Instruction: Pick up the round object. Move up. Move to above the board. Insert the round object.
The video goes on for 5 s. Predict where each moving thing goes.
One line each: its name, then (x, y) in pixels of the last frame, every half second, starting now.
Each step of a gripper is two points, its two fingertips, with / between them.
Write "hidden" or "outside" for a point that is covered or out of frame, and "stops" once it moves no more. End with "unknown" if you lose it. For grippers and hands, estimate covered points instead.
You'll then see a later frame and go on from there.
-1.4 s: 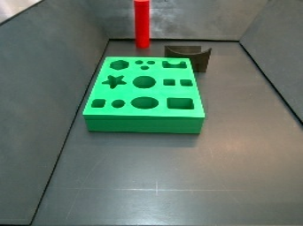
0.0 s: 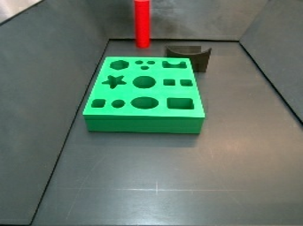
red cylinder: (142, 23) (143, 23) (143, 23) (143, 23) (144, 23) (146, 20) (145, 10) (142, 1) hidden hidden (143, 0)
gripper: outside (160, 1)/(135, 0) (157, 11)/(133, 10) (150, 13)/(139, 13) (151, 13)/(140, 13) (153, 12)/(142, 12) outside outside outside outside outside

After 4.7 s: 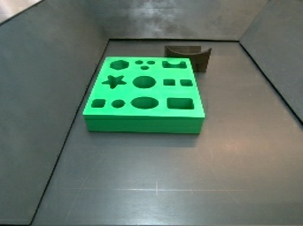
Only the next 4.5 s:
red cylinder: hidden (143, 0) (142, 0) (142, 0) (145, 6) (145, 19) (145, 34) (145, 47) (146, 56) (147, 64)
gripper: outside outside outside outside outside (163, 10)/(141, 8) (160, 30)/(141, 28) (157, 33)/(138, 31) (158, 42)/(140, 40) (159, 56)/(141, 54)

